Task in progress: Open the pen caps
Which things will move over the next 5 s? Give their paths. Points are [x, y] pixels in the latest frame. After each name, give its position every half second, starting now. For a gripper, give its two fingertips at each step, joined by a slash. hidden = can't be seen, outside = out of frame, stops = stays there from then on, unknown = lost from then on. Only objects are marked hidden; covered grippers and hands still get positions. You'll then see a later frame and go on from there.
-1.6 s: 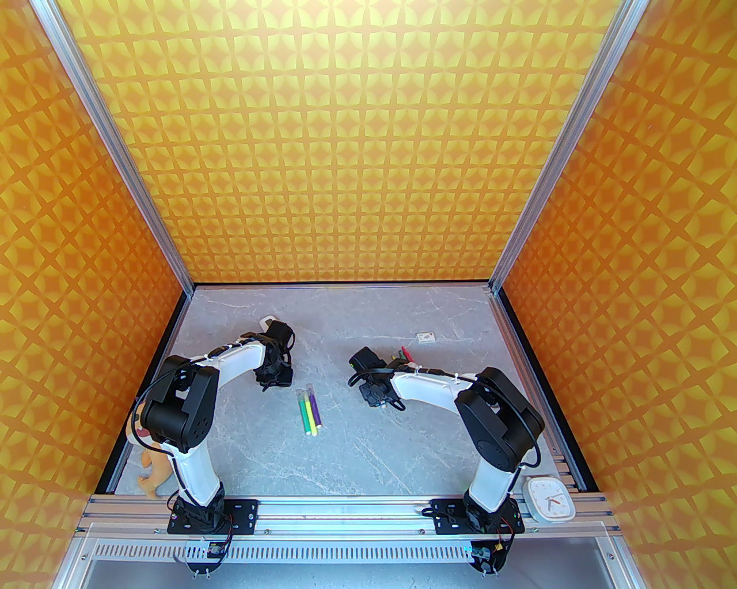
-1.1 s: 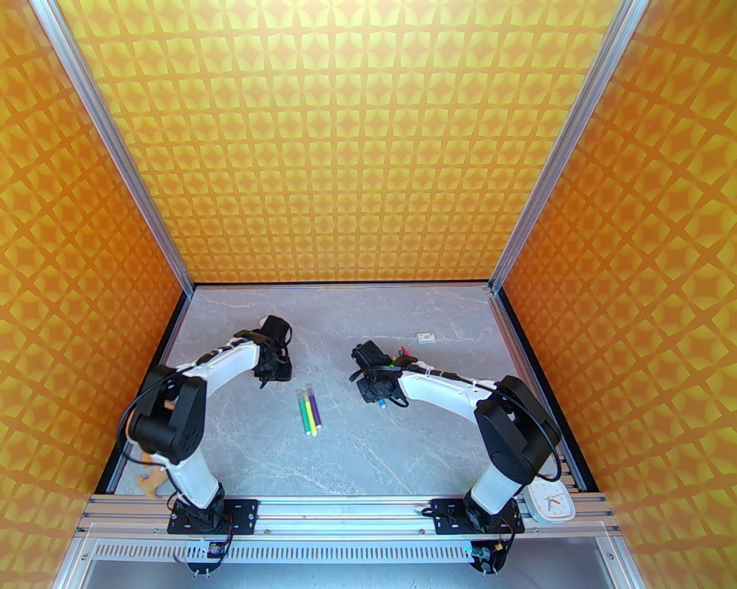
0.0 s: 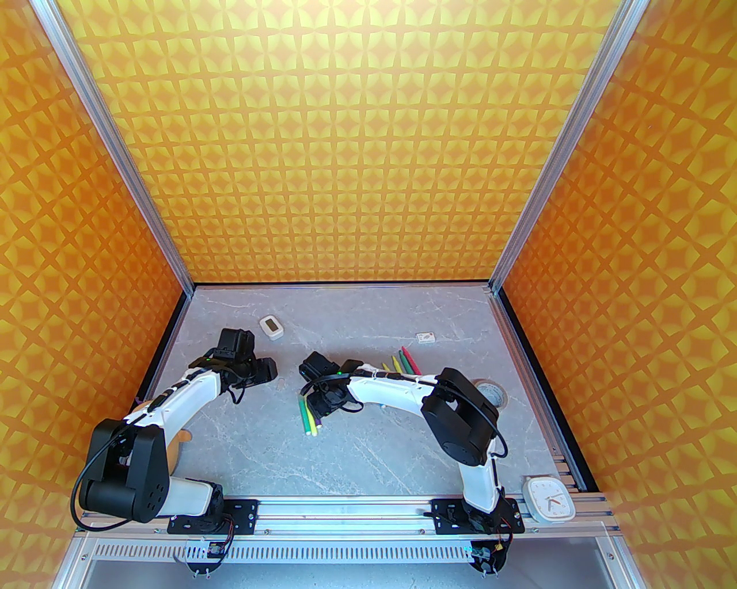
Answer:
purple pen: [314, 408] [316, 408] [318, 407] [319, 405] [322, 403] [329, 396] [333, 396] [333, 392] [334, 389] stops
left gripper: [276, 375]/[274, 364] [275, 374]/[272, 362] [274, 373]/[271, 361] [275, 373]/[271, 362] [279, 375]/[276, 364] [294, 375]/[290, 364] [304, 366]/[299, 353] [312, 366]/[308, 353] [320, 366]/[317, 353] [327, 366]/[325, 353] [329, 365]/[326, 354]
right gripper: [312, 411]/[322, 407] [313, 411]/[323, 407] [315, 410]/[323, 407] [317, 408]/[323, 405] [320, 406]/[325, 404] [328, 399]/[333, 397] [332, 399]/[336, 397] [332, 396]/[337, 394] [333, 393]/[338, 391] stops

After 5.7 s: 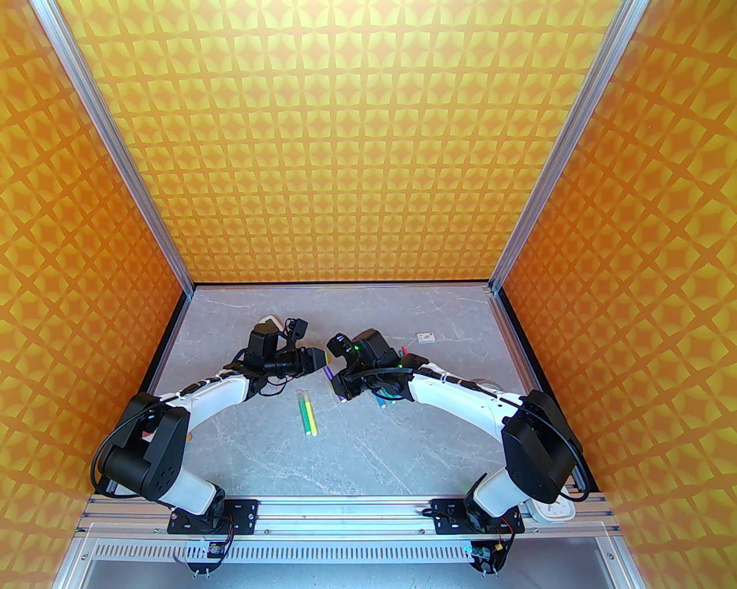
purple pen: [334, 383] [334, 383] [333, 383] [333, 383] [334, 383] [343, 397] [355, 385] [363, 382] [367, 385] stops
clear pen cap: [325, 365] [325, 365] [324, 365] [324, 364] [324, 364] [313, 343] hidden hidden hidden hidden hidden
left gripper: [330, 364]/[328, 354] [330, 362]/[329, 358] [329, 361]/[328, 358] [329, 361]/[328, 358] [328, 361]/[327, 358] [316, 343]/[315, 339] [297, 363]/[296, 359] [289, 377]/[287, 374] [288, 382]/[287, 379] stops
right gripper: [334, 388]/[339, 385] [334, 388]/[339, 385] [332, 388]/[336, 385] [332, 388]/[337, 385] [333, 388]/[337, 385] [343, 402]/[348, 400] [354, 391]/[359, 389] [362, 387]/[366, 385] [366, 389]/[370, 387] stops

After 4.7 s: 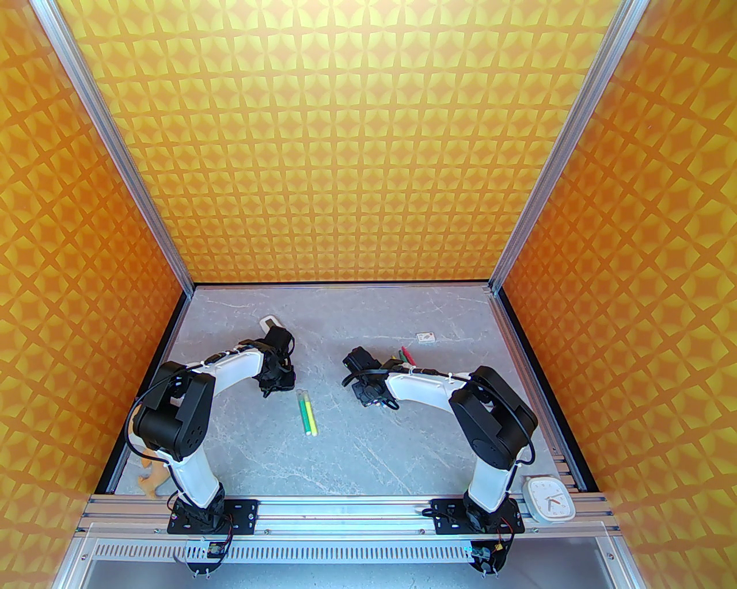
yellow pen: [311, 416] [311, 416] [311, 416] [311, 416] [311, 416] [311, 416] [313, 415] [315, 413] [317, 411] [322, 403] [328, 395]
left gripper: [287, 384]/[286, 381] [287, 385]/[285, 380] [288, 385]/[286, 377] [293, 378]/[291, 369] [292, 379]/[290, 368] [278, 382]/[275, 371] [275, 383]/[271, 372] [275, 384]/[271, 372] [275, 384]/[271, 372] [286, 378]/[281, 366] [297, 372]/[292, 360]
right gripper: [367, 391]/[372, 389] [367, 391]/[373, 389] [364, 392]/[374, 388] [357, 391]/[366, 388] [329, 399]/[338, 395] [304, 411]/[314, 407] [305, 413]/[313, 410] [309, 413]/[316, 410] [314, 413]/[320, 410] [321, 406]/[326, 403] [327, 399]/[332, 396]

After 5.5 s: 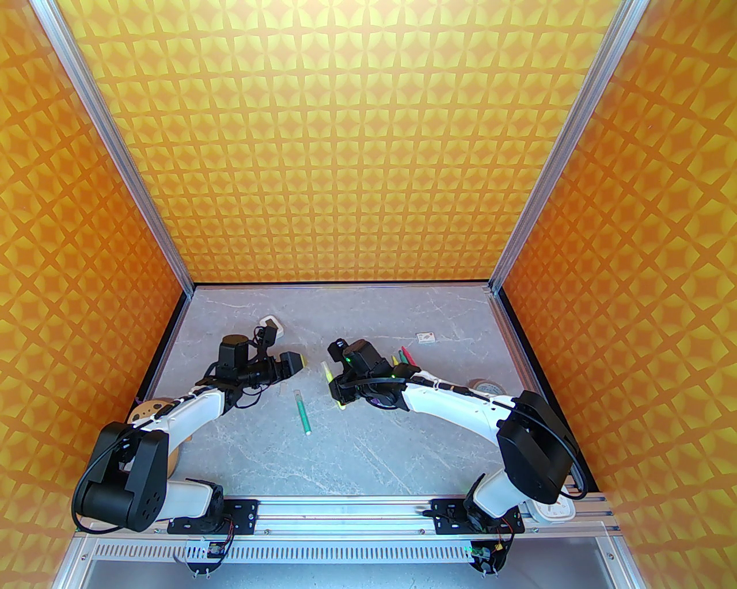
yellow pen: [334, 388] [331, 388] [329, 389] [327, 389] [326, 389] [326, 388] [325, 387] [325, 386] [327, 387] [334, 393] [346, 398]
clear pen cap: [325, 367] [322, 367] [319, 368] [318, 368] [318, 368] [318, 367] [317, 366] [316, 365] [316, 365] [311, 359] [301, 357]
left gripper: [307, 366]/[303, 354] [312, 367]/[309, 356] [317, 368]/[314, 357] [320, 368]/[318, 359] [321, 366]/[320, 360] [321, 365]/[320, 361] [321, 364]/[320, 360] [321, 363]/[320, 359] [320, 364]/[319, 360] [316, 358]/[314, 355] [303, 357]/[302, 353]
right gripper: [333, 392]/[337, 390] [330, 393]/[335, 390] [328, 393]/[332, 391] [326, 393]/[330, 391] [326, 393]/[330, 391] [325, 393]/[330, 391] [324, 392]/[329, 390] [324, 391]/[328, 389] [327, 393]/[331, 390] [334, 399]/[339, 396] [345, 403]/[349, 401]

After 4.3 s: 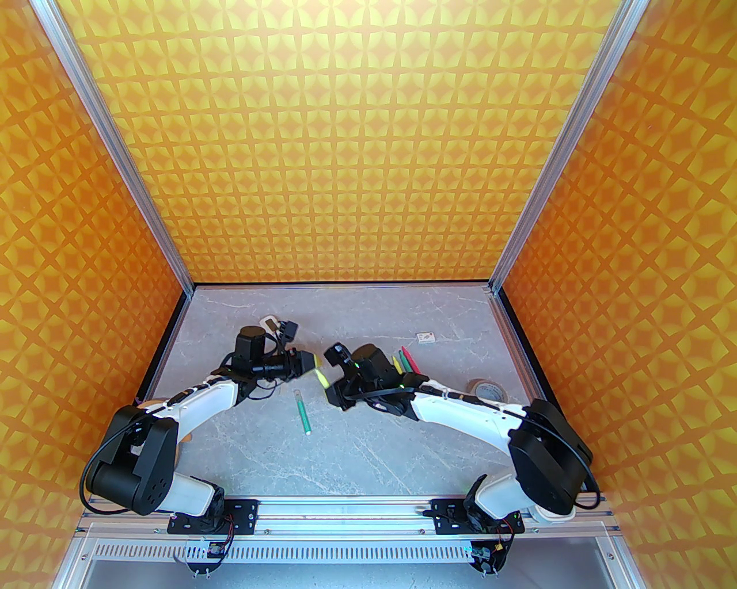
yellow pen: [329, 388] [341, 401] [350, 395] [356, 391] [358, 389] stops
clear pen cap: [316, 365] [305, 350] [298, 360] hidden hidden hidden hidden hidden hidden [284, 390] [284, 390]
left gripper: [320, 364]/[319, 360] [309, 350]/[307, 346] [298, 365]/[297, 362] [293, 378]/[292, 375] [291, 383]/[290, 380] [288, 385]/[287, 381] [287, 387]/[286, 383] [288, 389]/[286, 381] [291, 387]/[289, 378] [295, 380]/[293, 370] [287, 383]/[284, 373]
right gripper: [329, 393]/[334, 391] [341, 406]/[346, 404] [349, 400]/[353, 398] [354, 396]/[359, 393] [357, 393]/[362, 391] [359, 393]/[363, 390] [359, 392]/[364, 390] [358, 393]/[367, 390] [354, 392]/[364, 389] [347, 391]/[356, 388] [316, 404]/[325, 400]

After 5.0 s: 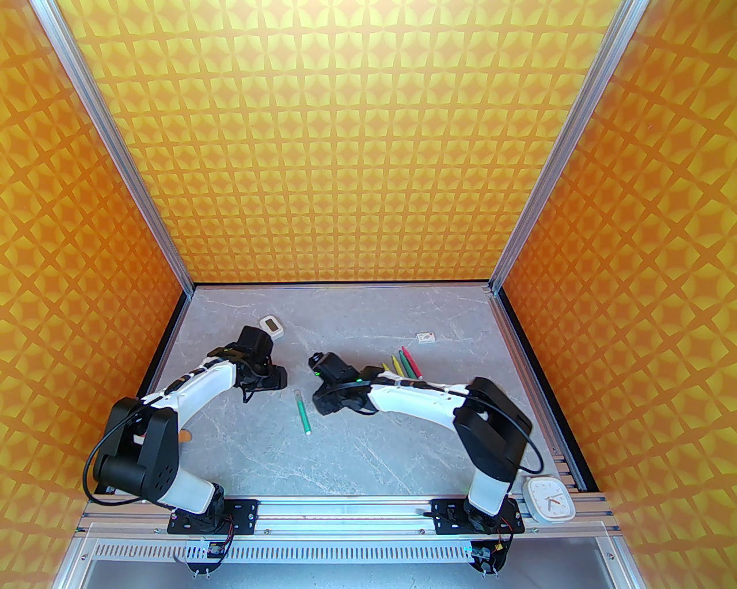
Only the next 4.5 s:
green pen: [303, 414] [303, 414] [304, 414] [305, 413] [306, 411] [313, 404] [323, 393] [321, 388] stops
left gripper: [287, 383]/[284, 373] [272, 383]/[268, 372] [271, 381]/[268, 369] [271, 378]/[267, 367] [272, 379]/[268, 367] [275, 378]/[271, 366] [284, 373]/[279, 362] [299, 370]/[294, 357] [308, 368]/[304, 356] [311, 368]/[307, 357]
right gripper: [316, 404]/[325, 400] [295, 416]/[304, 413] [298, 416]/[307, 413] [301, 416]/[310, 413] [304, 414]/[310, 411] [312, 408]/[317, 406] [322, 399]/[327, 396] [322, 394]/[326, 392] stops

